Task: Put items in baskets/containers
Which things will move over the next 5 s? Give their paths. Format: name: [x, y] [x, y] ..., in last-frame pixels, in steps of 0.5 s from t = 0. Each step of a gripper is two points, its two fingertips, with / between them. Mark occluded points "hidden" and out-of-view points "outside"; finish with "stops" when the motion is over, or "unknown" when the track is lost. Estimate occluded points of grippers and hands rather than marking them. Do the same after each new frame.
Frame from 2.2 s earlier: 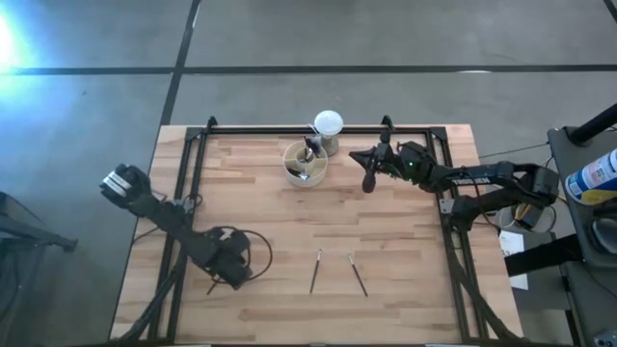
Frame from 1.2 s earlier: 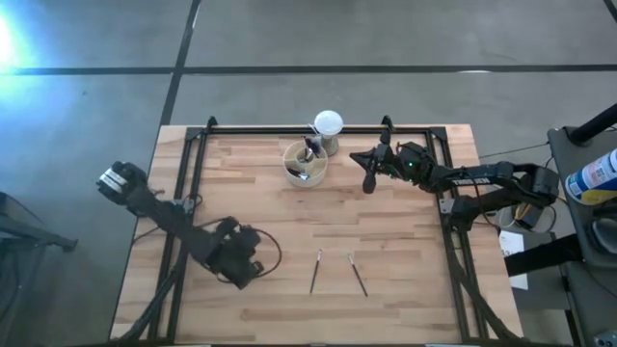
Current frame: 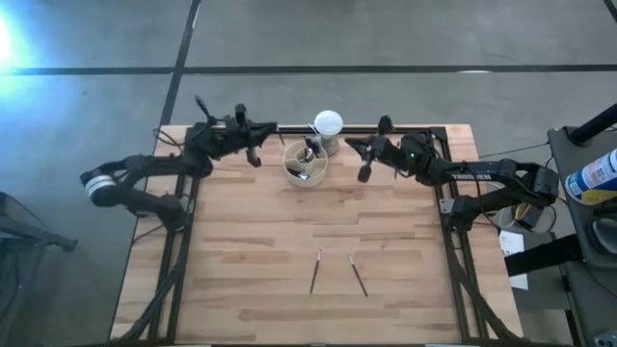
thin dark makeup brush: [281, 134] [296, 132] [306, 126] [310, 129] [311, 136] [310, 141] [309, 146] stops
robot's left gripper: [275, 124]/[275, 124] [286, 113]/[286, 113] [296, 105]/[296, 105] [303, 108]/[303, 108] [307, 119]/[307, 119] [310, 127]/[310, 127] [306, 122]/[306, 126] [293, 138]/[293, 139] [291, 154]/[291, 154] stops
robot's right gripper: [345, 140]/[345, 140] [349, 126]/[349, 126] [359, 114]/[359, 114] [364, 110]/[364, 110] [364, 110]/[364, 110] [364, 110]/[364, 110] [363, 111]/[363, 111] [358, 124]/[358, 124] [376, 135]/[376, 135] [393, 143]/[394, 143] [389, 144]/[394, 143]

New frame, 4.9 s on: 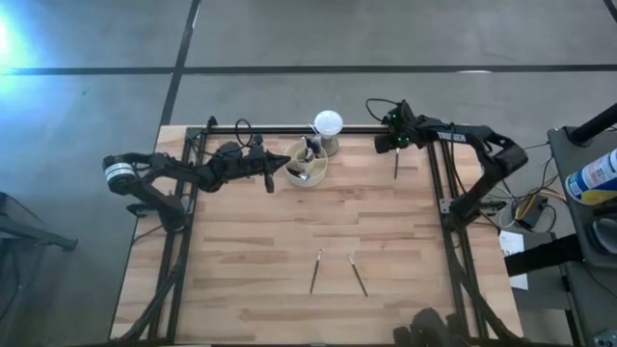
thin dark makeup brush: [396, 162] [396, 162] [396, 162] [396, 162] [393, 162] [391, 163] [380, 159] [361, 154] [342, 145] [326, 137] [323, 144]
robot's right gripper: [390, 143]/[394, 142] [393, 147]/[396, 146] [395, 147]/[398, 147] [394, 150]/[398, 150] [387, 151]/[390, 150] [383, 154]/[384, 154] [380, 143]/[380, 143] [360, 146]/[360, 146] [336, 133]/[336, 133] [326, 129]/[326, 129] [323, 137]/[324, 136]

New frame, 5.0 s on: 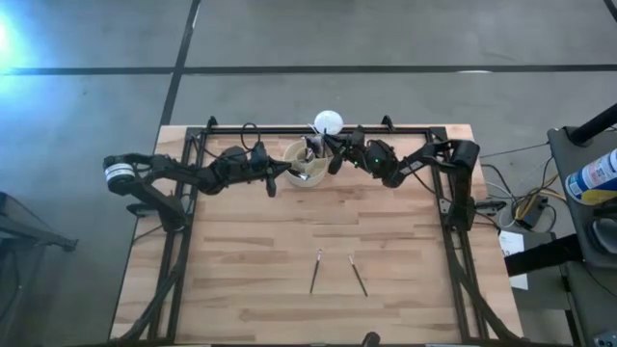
robot's left gripper: [291, 165]/[291, 165] [292, 166]/[292, 166] [292, 168]/[292, 168] [294, 175]/[294, 175] [299, 199]/[299, 199] [300, 212]/[300, 213] stops
robot's right gripper: [323, 137]/[324, 136] [325, 138]/[328, 135] [346, 153]/[346, 152] [360, 193]/[360, 193] [363, 231]/[363, 231] [352, 252]/[353, 250] [351, 261]/[354, 255] [353, 259]/[354, 258] [358, 266]/[360, 262] [353, 270]/[356, 265] [360, 268]/[364, 261]

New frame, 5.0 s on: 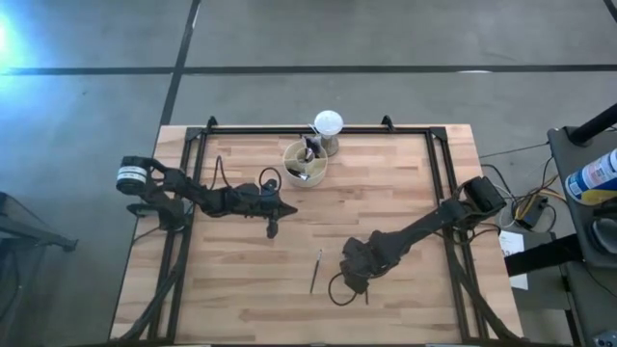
black brush with silver ferrule: [365, 282] hidden hidden hidden [367, 281] [367, 282] [366, 282] hidden hidden [331, 181] [319, 153]
robot's left gripper: [297, 211]/[297, 211] [297, 211]/[297, 211] [297, 211]/[297, 211] [298, 218]/[298, 218] [302, 224]/[302, 225] [302, 224]/[302, 226] [302, 224]/[302, 226] [301, 219]/[301, 221] [295, 210]/[295, 212] [294, 207]/[294, 207] [293, 206]/[293, 206]
robot's right gripper: [360, 268]/[364, 261] [359, 269]/[362, 262] [367, 266]/[368, 258] [368, 269]/[367, 263] [362, 269]/[361, 264] [351, 277]/[353, 269] [352, 276]/[354, 272] [359, 267]/[359, 266] [337, 245]/[337, 245] [328, 172]/[328, 171] [317, 144]/[317, 144]

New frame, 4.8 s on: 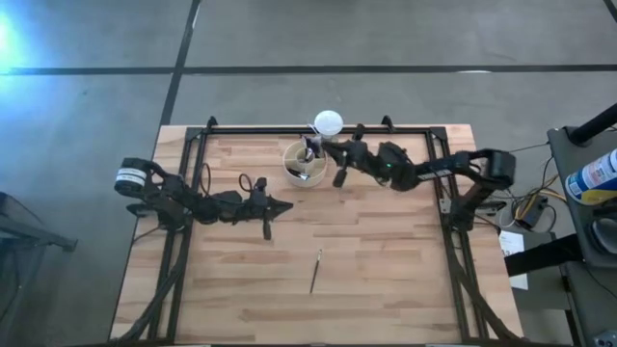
black brush with silver ferrule: [322, 150] [315, 157] [316, 160] [312, 165] stops
robot's left gripper: [293, 206]/[293, 206] [293, 206]/[293, 207] [292, 209]/[292, 209] [297, 212]/[297, 212] [305, 220]/[305, 221] [305, 232]/[309, 238] [314, 245]/[319, 253] [313, 248]/[319, 255] [312, 248]/[315, 251] [314, 246]/[314, 246] [309, 249]/[309, 251]
robot's right gripper: [322, 145]/[322, 145] [314, 150]/[314, 150] [314, 154]/[314, 153] [316, 159]/[318, 155] [341, 170]/[341, 169] [364, 163]/[364, 163] [371, 163]/[371, 163] stops

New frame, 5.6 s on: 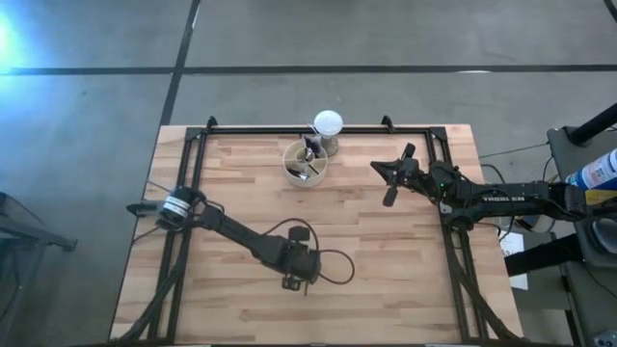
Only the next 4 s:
black brush with silver ferrule: [308, 274] [310, 275] [312, 277] [311, 276] [309, 276] hidden hidden hidden [319, 220]
robot's left gripper: [305, 255]/[304, 261] [308, 251]/[310, 257] [317, 256]/[320, 260] [319, 255]/[322, 260] [317, 252]/[319, 256] [316, 251]/[316, 251] [322, 241]/[322, 241] [327, 230]/[327, 230] [329, 215]/[329, 215]
robot's right gripper: [371, 164]/[371, 164] [371, 164]/[371, 164] [370, 164]/[370, 164] [370, 164]/[370, 164] [370, 164]/[370, 164] [370, 164]/[370, 164] [370, 164]/[370, 164] [370, 164]/[370, 164] [367, 187]/[367, 186]

